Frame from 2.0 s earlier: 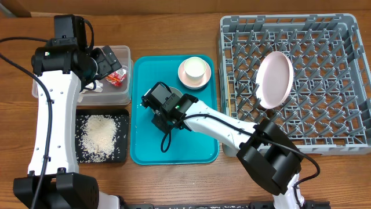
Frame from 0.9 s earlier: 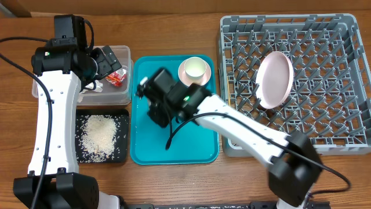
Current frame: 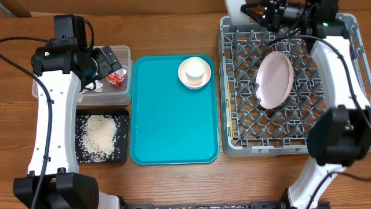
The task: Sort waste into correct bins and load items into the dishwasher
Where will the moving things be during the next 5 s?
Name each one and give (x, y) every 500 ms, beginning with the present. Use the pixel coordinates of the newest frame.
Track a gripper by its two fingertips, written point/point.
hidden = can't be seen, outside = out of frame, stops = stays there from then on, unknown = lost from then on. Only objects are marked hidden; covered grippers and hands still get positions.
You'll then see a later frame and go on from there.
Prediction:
grey bowl: (237, 9) (234, 15) (235, 18) (241, 18) (249, 20) (256, 31) (259, 39) stops
robot's right gripper: (241, 9)/(241, 9) (240, 14)/(240, 14) (239, 19)/(239, 19) (244, 18)/(244, 18) (255, 19)/(255, 19) (270, 21)/(270, 22) (290, 20)/(288, 22) (308, 19)/(308, 24) (280, 25)/(289, 25) (204, 57)/(212, 54) (191, 69)/(196, 66)

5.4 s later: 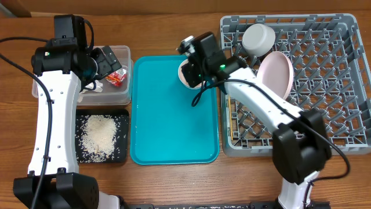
white cup: hidden hidden hidden hidden hidden (223, 104) (232, 124) (237, 134) (239, 131) (243, 126) (243, 122)
robot's right gripper: (183, 72)/(191, 68) (180, 74)/(187, 69) (185, 80)/(190, 76) (187, 75)/(187, 74) (196, 73)/(196, 73) (225, 98)/(226, 98) (234, 116)/(235, 116) (246, 132)/(246, 132) (249, 128)/(249, 128) (253, 125)/(253, 125) (254, 121)/(254, 121)

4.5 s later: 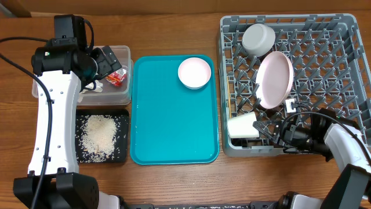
white cup: (243, 126) (243, 122) (251, 120) (258, 124) (262, 131) (263, 136) stops
robot's right gripper: (253, 125)/(253, 125) (254, 121)/(254, 121) (261, 123)/(261, 123) (268, 121)/(270, 124) (287, 106)/(292, 116) (292, 86)/(306, 99) (220, 90)/(249, 82) (181, 90)/(188, 86) (190, 61)/(201, 55) (207, 47)/(219, 41) (199, 67)/(210, 58)

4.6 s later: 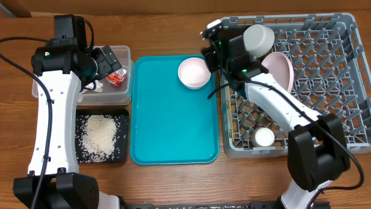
small pink bowl: (194, 73) (194, 73) (194, 73) (192, 77) (185, 89) (185, 89) (185, 89) (184, 89) (184, 90) (185, 93) (185, 95)
robot's right gripper: (203, 52)/(215, 44) (199, 67)/(211, 58) (195, 72)/(206, 62) (182, 87)/(192, 76) (176, 92)/(186, 79) (192, 77)/(202, 68) (196, 85)/(201, 80) (198, 89)/(202, 85) (198, 89)/(202, 86) stops

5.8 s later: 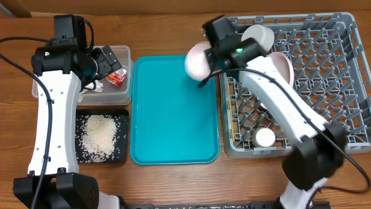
small pink bowl: (202, 61) (285, 26) (275, 41) (272, 50) (268, 59) (262, 65) (255, 69) (252, 71) (248, 74) stops
robot's right gripper: (222, 53)/(222, 53) (294, 28)/(294, 28) (274, 31)/(274, 31) (269, 42)/(269, 42) (265, 45)/(265, 45) (258, 51)/(258, 51) (250, 56)/(250, 52) (248, 58)/(250, 50) (252, 55)/(266, 47) (274, 48)/(281, 48) (251, 55)/(260, 53)

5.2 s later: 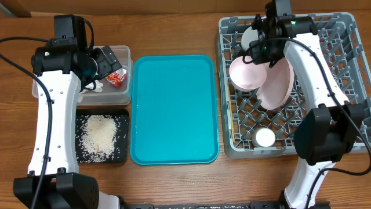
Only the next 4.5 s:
small pink bowl: (248, 74) (246, 73) (243, 74) (252, 40) (254, 41) (254, 49) (254, 57) (253, 62) (254, 62) (248, 64)
robot's right gripper: (254, 58)/(263, 56) (256, 67)/(263, 66) (256, 71)/(259, 70) (266, 41)/(266, 41) (298, 34)/(298, 34) (270, 45)/(270, 45) (251, 50)/(251, 50) (250, 54)/(250, 54) (253, 53)/(253, 53) (245, 58)/(245, 54)

